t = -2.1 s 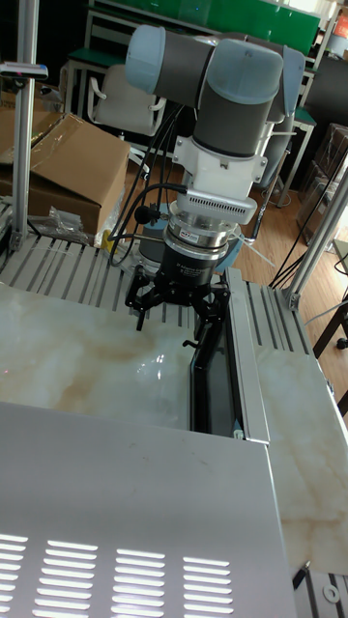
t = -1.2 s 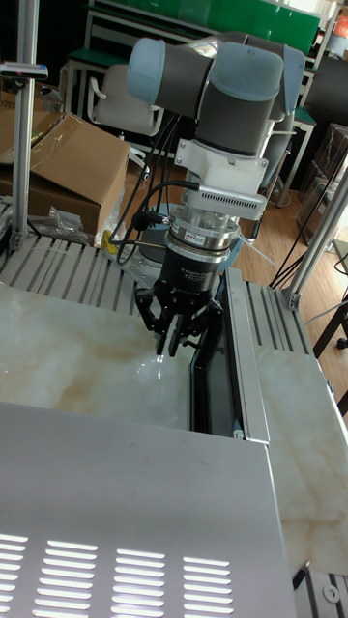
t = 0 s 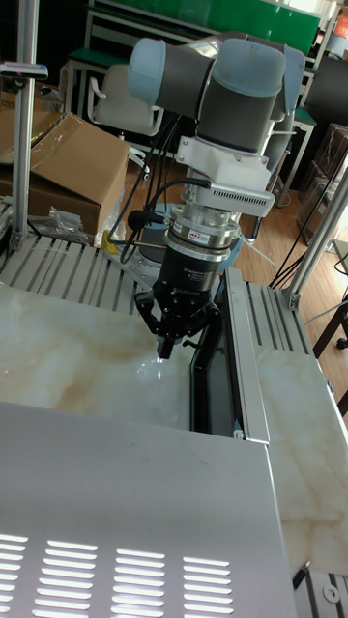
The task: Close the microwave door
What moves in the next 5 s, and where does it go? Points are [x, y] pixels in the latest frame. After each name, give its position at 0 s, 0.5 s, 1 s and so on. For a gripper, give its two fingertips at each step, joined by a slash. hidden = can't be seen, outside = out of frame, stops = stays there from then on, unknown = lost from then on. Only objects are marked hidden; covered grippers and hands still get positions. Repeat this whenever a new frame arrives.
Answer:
black two-finger gripper: [162, 357]/[167, 358] [167, 334]/[172, 335] [169, 324]/[174, 325] [171, 315]/[176, 316] [176, 294]/[181, 295] [183, 281]/[188, 282] [201, 279]/[206, 280] [220, 289]/[225, 290] [240, 299]/[245, 300] [249, 307]/[254, 309] [258, 317]/[263, 319]

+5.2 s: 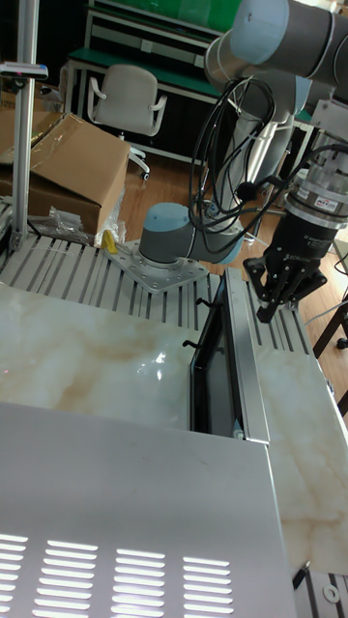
microwave door: [222, 387] [222, 387] [220, 386] [213, 385] [206, 383] [199, 382] [192, 382] [185, 382] [178, 382] [171, 383] [171, 383]
black two-finger gripper: [262, 321]/[266, 323] [255, 325]/[260, 326] [249, 323]/[253, 324] [239, 323]/[243, 324] [229, 323]/[233, 324] [219, 323]/[223, 324] [209, 324]/[214, 325] [199, 325]/[204, 327] [192, 327]/[197, 328] [199, 333]/[204, 334] [191, 334]/[196, 335]

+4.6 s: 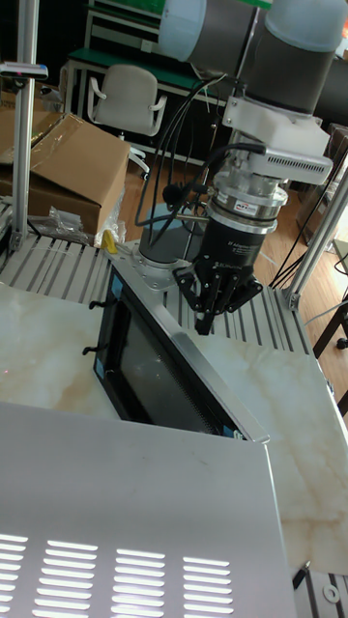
microwave door: [170, 383] [171, 383] [159, 387] [147, 390] [137, 394] [131, 397] [126, 401] [123, 402] [119, 406] [113, 411] [110, 413]
black two-finger gripper: [200, 334]/[206, 335] [189, 335]/[194, 336] [180, 336]/[185, 337] [171, 338]/[176, 339] [160, 340]/[165, 341] [139, 346]/[144, 347] [122, 351]/[127, 352] [123, 353]/[128, 354] [119, 359]/[124, 361] [111, 369]/[116, 371] [116, 375]/[122, 376]

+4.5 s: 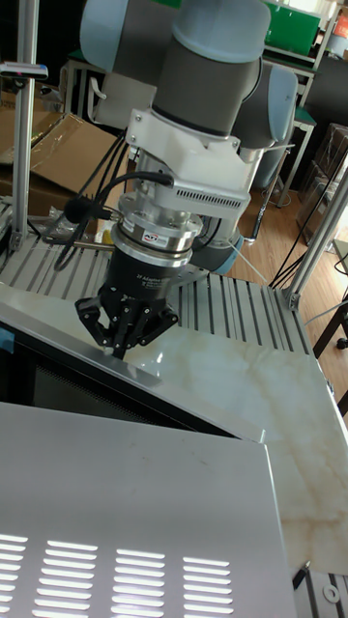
microwave door: [113, 411] [110, 413] [108, 416] [106, 418] [104, 420] [102, 425] [99, 431] [95, 437] [94, 439] stops
black two-finger gripper: [111, 369]/[116, 371] [116, 375]/[122, 376] [122, 380]/[127, 381] [127, 385]/[133, 386] [134, 388]/[139, 389] [136, 393]/[141, 394] [135, 400]/[141, 401] [134, 407]/[140, 408] [119, 403]/[125, 404] [96, 392]/[102, 393] [84, 390]/[90, 391]

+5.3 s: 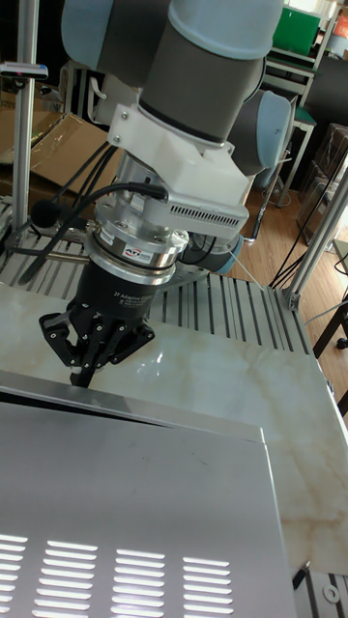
microwave door: [94, 439] [94, 440] [94, 440] [93, 442] [93, 443] [92, 446] stops
black two-finger gripper: [76, 388]/[82, 389] [74, 391]/[80, 393] [73, 394]/[79, 395] [72, 396]/[78, 397] [71, 398]/[77, 400] [74, 405]/[80, 407] [82, 404]/[88, 405] [93, 397]/[99, 398] [104, 390]/[110, 391] [106, 389]/[112, 390] [107, 368]/[113, 369]

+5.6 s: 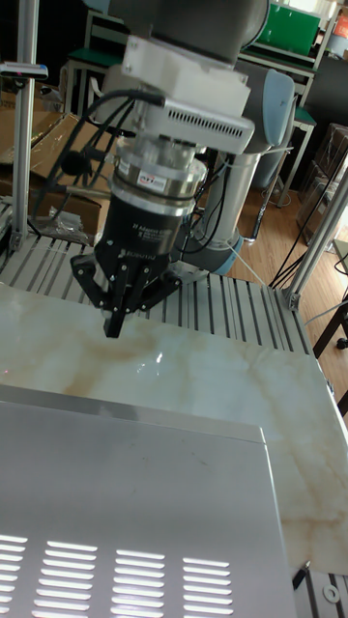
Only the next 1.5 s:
black two-finger gripper: [109, 337]/[115, 337] [117, 320]/[123, 320] [124, 303]/[130, 303] [130, 289]/[136, 290]

